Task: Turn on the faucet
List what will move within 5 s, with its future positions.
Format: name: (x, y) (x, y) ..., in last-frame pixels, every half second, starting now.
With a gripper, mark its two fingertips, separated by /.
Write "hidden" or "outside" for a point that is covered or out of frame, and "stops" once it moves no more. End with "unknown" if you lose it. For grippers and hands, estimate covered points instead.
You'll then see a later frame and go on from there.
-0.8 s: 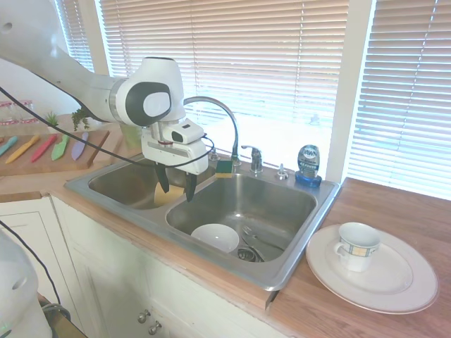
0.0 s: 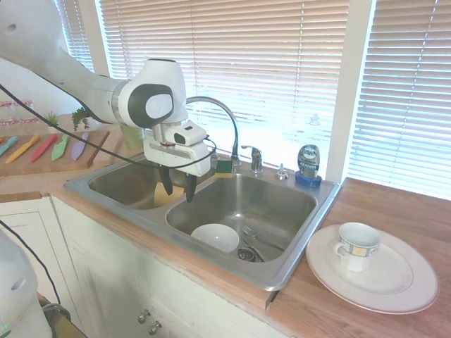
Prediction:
gripper: (193, 202)/(172, 193) (190, 201)/(176, 195) (187, 198)/(183, 196) (210, 178)/(210, 178) (232, 163)/(232, 163) (239, 162)/(239, 162) (245, 155)/(245, 155) (249, 144)/(249, 144) (248, 140)/(248, 140) (236, 169)/(236, 169) (230, 173)/(230, 173)

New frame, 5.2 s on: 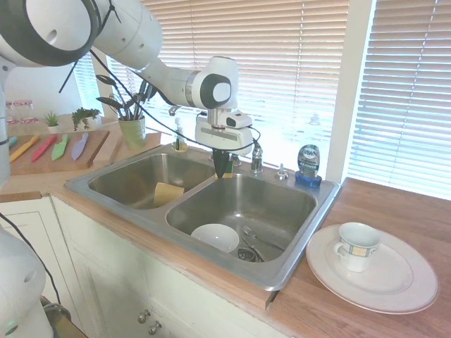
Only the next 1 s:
gripper: (222, 175)/(222, 175) (198, 185)/(198, 185) (183, 199)/(183, 199)

